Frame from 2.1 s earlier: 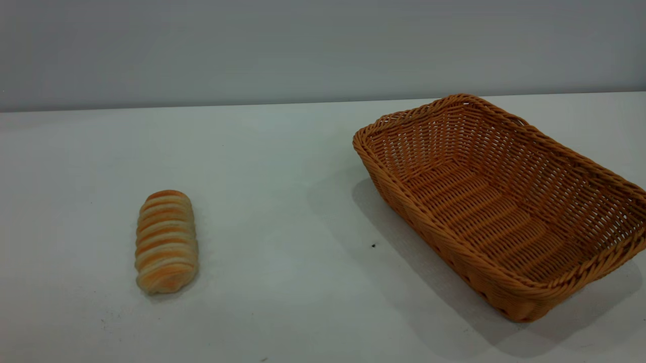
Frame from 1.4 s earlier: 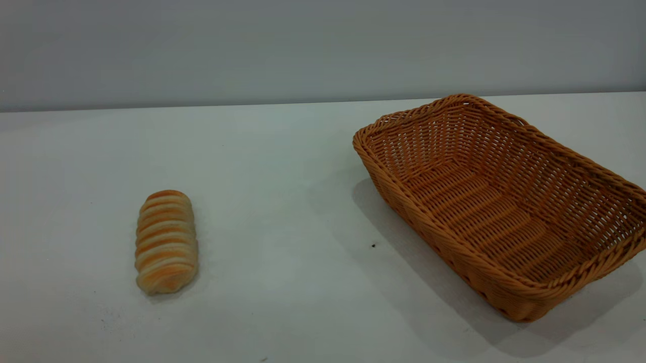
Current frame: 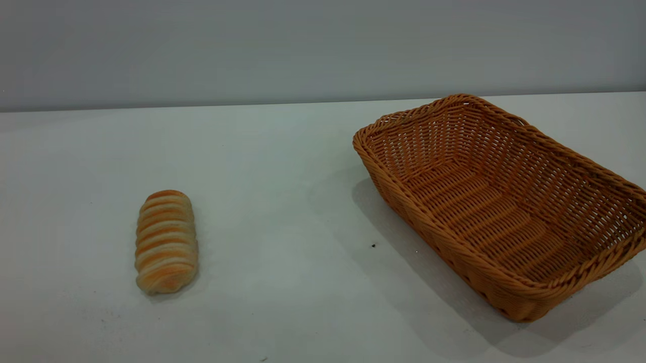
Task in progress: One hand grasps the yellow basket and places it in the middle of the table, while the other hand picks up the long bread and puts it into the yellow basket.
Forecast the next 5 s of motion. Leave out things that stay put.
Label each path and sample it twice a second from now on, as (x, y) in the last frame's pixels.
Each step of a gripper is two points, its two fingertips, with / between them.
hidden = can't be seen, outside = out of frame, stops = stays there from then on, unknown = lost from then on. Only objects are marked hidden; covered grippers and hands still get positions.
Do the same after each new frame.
woven wicker basket: (502, 207) (502, 207) (502, 207) (502, 207) (502, 207) (502, 207) (496, 205) (464, 210) (404, 219) (371, 223) (358, 229)
robot's right gripper: outside outside outside (615, 183)/outside (580, 217)/(641, 250) (576, 241)/(636, 271) (573, 265)/(631, 291) (575, 252)/(581, 254) (526, 207)/(530, 208) (483, 226)/(488, 227) (451, 224)/(494, 226)

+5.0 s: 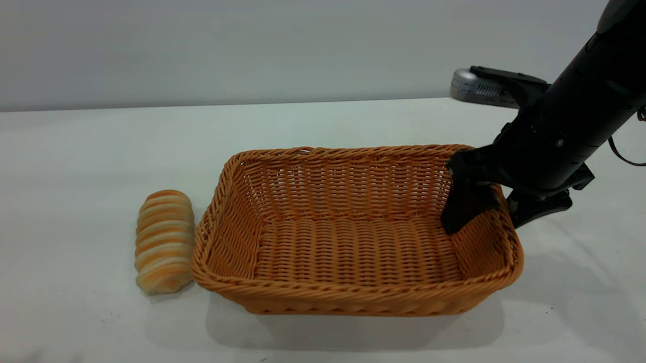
long striped bread: (167, 242) (167, 242) (167, 242) (167, 242) (167, 241) (166, 241) (163, 181) (221, 128) (286, 157) (315, 211) (315, 211)
robot's left gripper: outside outside (32, 179)/(77, 171) (99, 197)/(137, 189) (135, 237)/(170, 228) (153, 242)/(167, 239) (155, 193)/(159, 193) (207, 98)/(212, 98) (299, 152)/(304, 152) (287, 164)/(326, 170) (238, 48)/(278, 60)
robot's right gripper: (450, 226)/(495, 227) (473, 160)/(511, 152) (514, 64)/(550, 60) outside outside outside outside outside outside outside outside

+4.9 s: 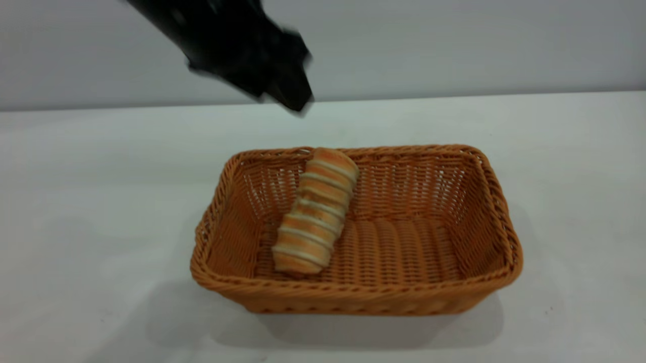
robot's left gripper: (258, 78)/(298, 92) outside outside outside outside outside outside outside outside outside outside

